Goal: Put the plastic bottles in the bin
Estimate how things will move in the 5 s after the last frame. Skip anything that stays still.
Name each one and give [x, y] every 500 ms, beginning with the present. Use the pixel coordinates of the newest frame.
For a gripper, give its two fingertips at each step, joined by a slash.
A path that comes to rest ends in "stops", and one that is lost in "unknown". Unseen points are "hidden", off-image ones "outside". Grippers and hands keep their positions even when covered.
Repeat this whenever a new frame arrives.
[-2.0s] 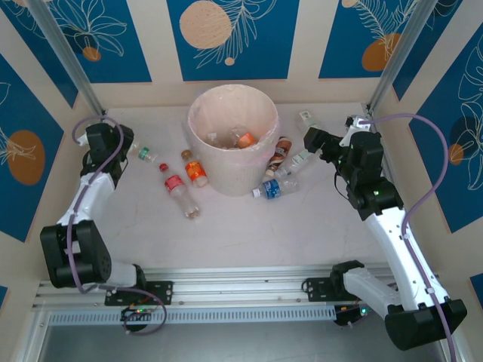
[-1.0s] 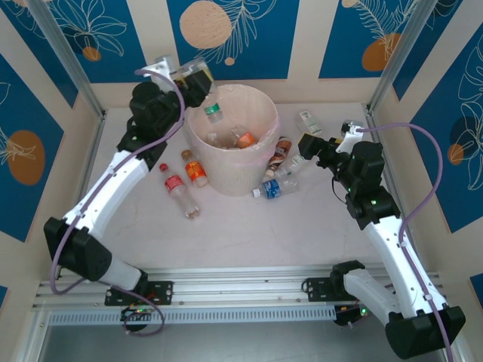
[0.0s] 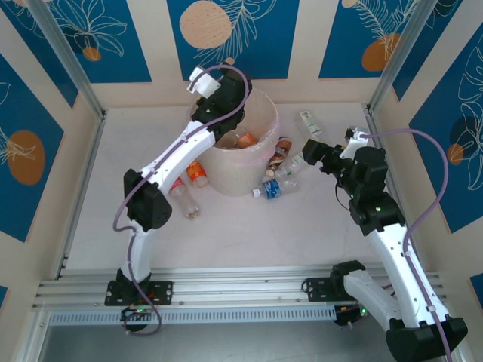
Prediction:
bottle with blue label: [277, 188] [277, 188] [277, 188] [277, 188] [277, 188] [277, 188] [277, 190] [285, 193] [293, 180] [296, 145] [299, 105]
robot's left gripper: [205, 92]/[221, 69] [209, 94]/[230, 72] [207, 93]/[231, 74] [207, 93]/[235, 85] [181, 110]/[210, 102] [164, 127]/[189, 116] [154, 137]/[178, 125] [147, 143]/[171, 130] [144, 147]/[167, 133] stops
robot's right gripper: [310, 140]/[336, 146] [312, 141]/[339, 147] [312, 147]/[335, 159] [309, 170]/[323, 192] [289, 172]/[301, 195] [282, 171]/[290, 194] [281, 177]/[289, 199] [289, 183]/[294, 196] [297, 169]/[304, 179] [309, 148]/[317, 156] [298, 95]/[307, 99]

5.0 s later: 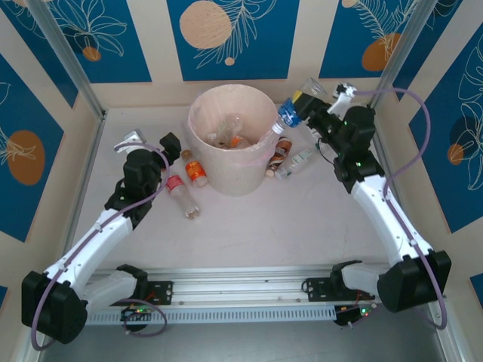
bottle with blue label: [299, 105] [281, 116] [262, 127] [248, 136] [248, 140] stops
cola bottle with red label: [180, 192] [180, 192] [180, 192] [180, 192] [180, 192] [180, 192] [180, 192] [182, 191] [184, 194] [182, 191] [171, 167]
robot's left gripper: [146, 149]/[169, 135] [143, 150]/[166, 137] [143, 152]/[167, 139] [142, 153]/[165, 139] [143, 155]/[166, 142] [150, 157]/[173, 145] [148, 173]/[172, 160] [157, 183]/[175, 169] [166, 185]/[179, 174] [168, 178]/[177, 171] [152, 152]/[162, 145]
robot's right gripper: [297, 94]/[306, 98] [254, 89]/[266, 89] [241, 100]/[255, 96] [238, 103]/[267, 93] [252, 107]/[283, 102] [306, 117]/[333, 126] [313, 126]/[337, 140] [313, 129]/[337, 142] stops

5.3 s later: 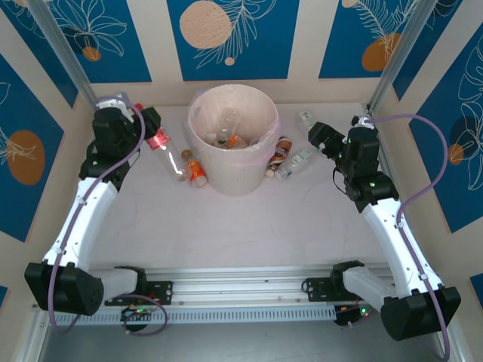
cola bottle with red label: [162, 145] [156, 103] [211, 103] [212, 116] [215, 123] stops
robot's left gripper: [143, 118]/[154, 112] [134, 69]/[147, 66] [204, 65]/[216, 67] [199, 89]/[217, 91] [190, 91]/[220, 93] [212, 98]/[239, 100] [229, 103]/[254, 104] [209, 99]/[236, 101] [163, 121]/[193, 117] [144, 141]/[171, 131] [144, 144]/[169, 132]
robot's right gripper: [318, 127]/[342, 141] [319, 128]/[342, 142] [320, 129]/[343, 143] [321, 131]/[345, 145] [322, 131]/[346, 146] [320, 133]/[344, 147] [319, 135]/[345, 148] [312, 138]/[337, 149] [310, 144]/[332, 158] [300, 147]/[317, 160] [299, 155]/[312, 164]

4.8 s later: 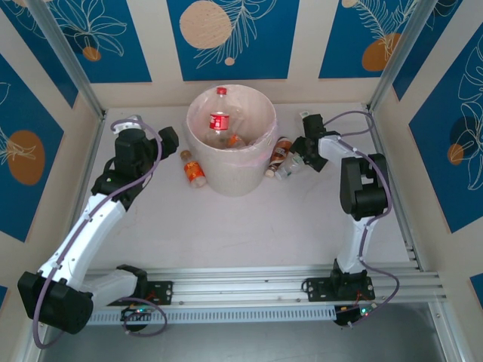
clear bottle with white label: [296, 161] [297, 150] [298, 138] [282, 134] [256, 134] [230, 135] [231, 136] [232, 137] [232, 137] [229, 137] [228, 137]
robot's left gripper: [142, 144]/[168, 132] [145, 145]/[170, 133] [146, 150]/[171, 137] [145, 151]/[169, 138] [145, 152]/[170, 139] [145, 152]/[169, 139] [147, 153]/[171, 140] [149, 153]/[172, 140] stops
robot's right gripper: [297, 151]/[314, 164] [305, 156]/[317, 164] [311, 126]/[324, 134] [274, 85]/[288, 88] [236, 94]/[250, 94] [216, 108]/[242, 107] [240, 96]/[268, 97] [283, 103]/[309, 111] [278, 131]/[301, 140] [266, 131]/[288, 138] [272, 146]/[293, 152]

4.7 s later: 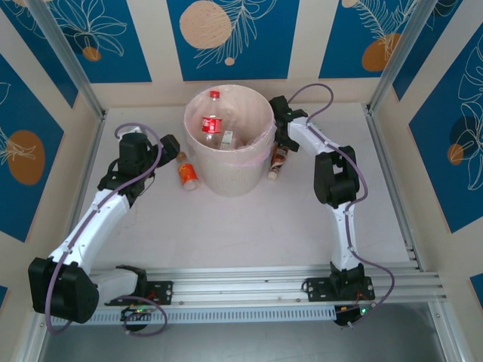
brown coffee bottle: [279, 158] [280, 158] [288, 159] [291, 143] [292, 120] [261, 101] [252, 122] [248, 133] stops
robot's left gripper: [148, 155]/[171, 141] [152, 159]/[174, 145] [154, 168]/[174, 153] [154, 168]/[174, 153] [155, 169]/[175, 153] [158, 170]/[176, 153] [160, 171]/[178, 154] stops
robot's right gripper: [268, 138]/[290, 145] [274, 149]/[293, 155] [284, 147]/[296, 152] [297, 128]/[310, 134] [291, 104]/[304, 108] [248, 77]/[262, 75] [241, 95]/[264, 89] [247, 97]/[278, 90] [284, 95]/[315, 97] [292, 109]/[318, 114] [299, 113]/[322, 116]

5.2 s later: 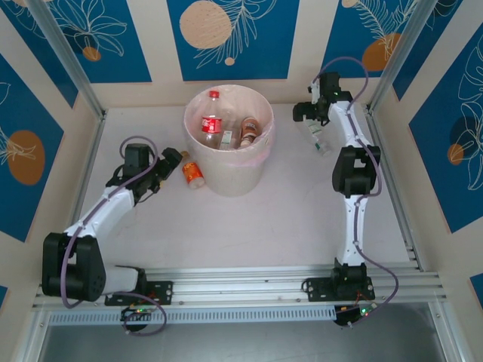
clear bottle with green band and white label: [312, 131] [312, 131] [313, 131] [314, 130] [315, 127] [310, 108] [269, 80] [246, 88] [237, 105] [243, 120] [251, 131]
robot's left gripper: [163, 177]/[178, 158] [163, 182]/[178, 163] [163, 182]/[177, 163] [164, 182]/[179, 163] [168, 179]/[181, 160] [174, 175]/[186, 156] [175, 176]/[187, 156] [175, 178]/[187, 158] stops
robot's right gripper: [298, 116]/[321, 114] [300, 129]/[321, 124] [303, 133]/[316, 129] [309, 131]/[322, 130] [307, 119]/[322, 119] [300, 102]/[313, 103] [263, 68]/[275, 66] [229, 87]/[241, 82] [223, 103]/[235, 96] [228, 117]/[253, 105] [241, 100]/[263, 94]

